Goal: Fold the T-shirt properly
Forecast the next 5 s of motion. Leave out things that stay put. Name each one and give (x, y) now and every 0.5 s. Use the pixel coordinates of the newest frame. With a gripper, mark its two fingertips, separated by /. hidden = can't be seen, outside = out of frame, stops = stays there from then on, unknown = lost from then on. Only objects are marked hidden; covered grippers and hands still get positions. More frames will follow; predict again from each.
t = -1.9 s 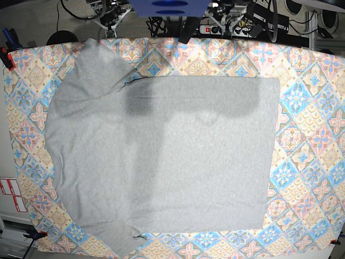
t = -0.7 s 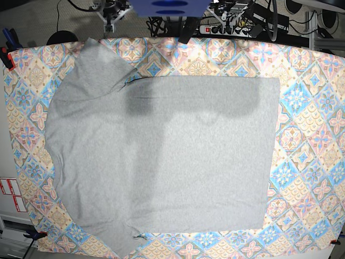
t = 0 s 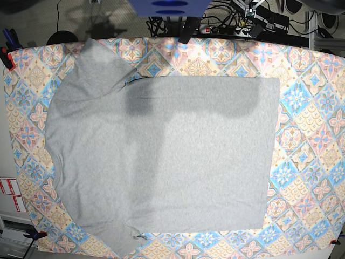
grey T-shirt: (156, 150) (156, 150) (156, 150) (156, 150) (156, 150) (156, 150) (156, 150) (156, 150) (156, 150) (154, 138) (154, 133)
robot's left gripper: outside (251, 5)/(250, 5) (250, 29)/(249, 29) (262, 66)/(255, 69) (261, 74)/(257, 79) (258, 85)/(258, 86) (258, 84)/(258, 85) (257, 83)/(257, 83) (256, 81)/(256, 81) (257, 58)/(257, 58) (264, 51)/(264, 51)
robot's right gripper: outside outside (61, 27)/(61, 27) (69, 42)/(69, 42) (73, 43)/(73, 43) (74, 46)/(74, 46) (80, 62)/(73, 62) (91, 55)/(83, 54) (96, 62)/(95, 61) (72, 45)/(71, 45) (70, 34)/(69, 34)

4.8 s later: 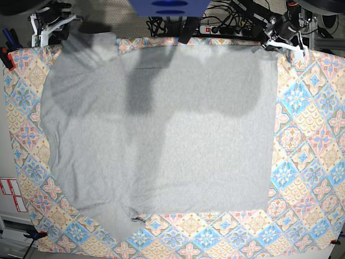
grey T-shirt: (154, 128) (155, 141) (157, 150) (158, 154) (157, 154) (157, 154) (157, 154) (157, 154) (157, 154) (157, 154) (155, 138)
robot's left gripper: (263, 46)/(263, 46) (265, 89)/(265, 89) (266, 129)/(266, 129) (269, 124)/(263, 131) (264, 95)/(257, 103) (261, 96)/(256, 105) (253, 107)/(253, 108) (253, 107)/(253, 107) (253, 107)/(252, 107) (253, 106)/(253, 107) (252, 92)/(252, 93)
robot's right gripper: (69, 32)/(68, 32) (69, 73)/(69, 73) (70, 129)/(69, 128) (76, 128)/(70, 128) (66, 101)/(60, 100) (67, 100)/(61, 100) (77, 89)/(65, 86) (78, 102)/(67, 97) (67, 95)/(58, 89) (71, 103)/(63, 97) (63, 83)/(63, 82)

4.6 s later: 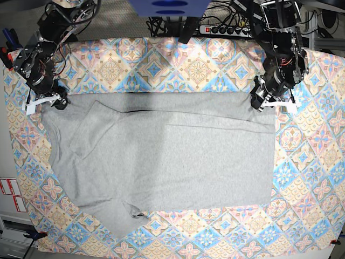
grey T-shirt: (157, 154) (155, 134) (152, 115) (152, 111) (152, 111) (152, 111) (152, 111) (152, 111) (151, 110) (147, 109) (143, 106)
robot's left gripper: (253, 104)/(252, 105) (252, 83)/(252, 84) (253, 55)/(252, 56) (254, 53)/(248, 59) (283, 46)/(277, 55) (303, 106)/(296, 115) (284, 146)/(275, 153) (274, 146)/(265, 152) (251, 152)/(250, 152) (248, 140)/(247, 140) (254, 118)/(253, 119)
robot's right gripper: (70, 101)/(64, 97) (60, 74)/(60, 73) (59, 48)/(59, 48) (53, 44)/(49, 40) (33, 50)/(28, 46) (41, 91)/(34, 89) (63, 120)/(56, 119) (65, 115)/(58, 115) (67, 113)/(60, 112) (67, 129)/(60, 129) (72, 138)/(65, 139)

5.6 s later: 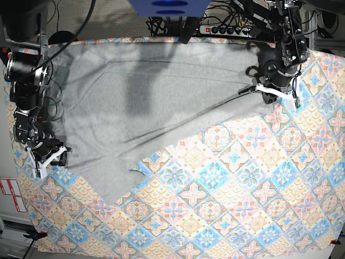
grey T-shirt: (137, 101) (137, 101) (137, 101) (137, 101) (138, 98) (139, 92) (141, 88) (143, 85) stops
robot's left gripper: (264, 101)/(263, 101) (266, 101)/(265, 101) (264, 100)/(263, 101) (264, 101)/(263, 101) (264, 101)/(263, 101) (263, 101)/(263, 101) (278, 103)/(277, 103) (278, 85)/(277, 86) (270, 81)/(268, 81) (271, 81)/(264, 82) (270, 81)/(263, 83)
robot's right gripper: (66, 157)/(60, 156) (65, 155)/(52, 153) (68, 138)/(54, 138) (63, 136)/(60, 136) (63, 126)/(62, 126) (53, 103)/(52, 104) (46, 104)/(45, 104) (48, 99)/(48, 99) (51, 87)/(48, 88) (57, 105)/(46, 107) (84, 125)/(74, 130)

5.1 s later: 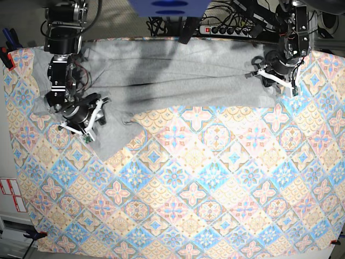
grey T-shirt: (144, 83) (144, 84) (144, 84) (144, 83) (146, 79) (148, 76) stops
robot's left gripper: (270, 81)/(262, 83) (271, 81)/(259, 84) (269, 85)/(257, 89) (269, 84)/(257, 88) (268, 84)/(257, 88) (268, 84)/(257, 88) (270, 88)/(258, 92) (269, 86)/(258, 90) (269, 86)/(258, 90) (269, 86)/(258, 91) (269, 89)/(258, 94)
robot's right gripper: (99, 119)/(88, 124) (92, 131)/(80, 136) (90, 134)/(78, 137) (84, 126)/(84, 126) (55, 106)/(55, 106) (56, 74)/(56, 74) (54, 59)/(51, 60) (49, 63)/(44, 64) (59, 70)/(49, 72) (61, 74)/(57, 75) (52, 66)/(52, 66)

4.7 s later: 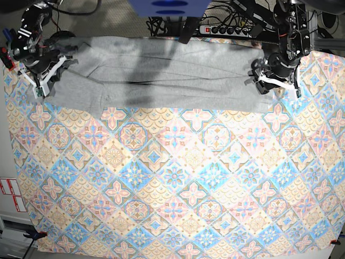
grey T-shirt: (148, 74) (149, 74) (149, 74) (149, 74) (149, 74) (149, 74) (150, 74) (178, 77) (182, 78) (175, 77) (172, 77)
robot's left gripper: (269, 86)/(258, 91) (269, 89)/(258, 94) (269, 89)/(258, 94) (281, 88)/(269, 92) (272, 81)/(260, 84) (254, 83)/(242, 85) (242, 83)/(239, 84) (296, 95)/(293, 96) (263, 85)/(260, 86) (218, 81)/(215, 81) (220, 87)/(217, 87)
robot's right gripper: (58, 72)/(57, 72) (53, 55)/(53, 55) (51, 50)/(43, 52) (83, 68)/(75, 71) (86, 71)/(78, 74) (86, 71)/(78, 74) (86, 71)/(78, 74) (86, 71)/(78, 74) (85, 70)/(77, 74) (76, 71)/(68, 74) (75, 71)/(66, 74)

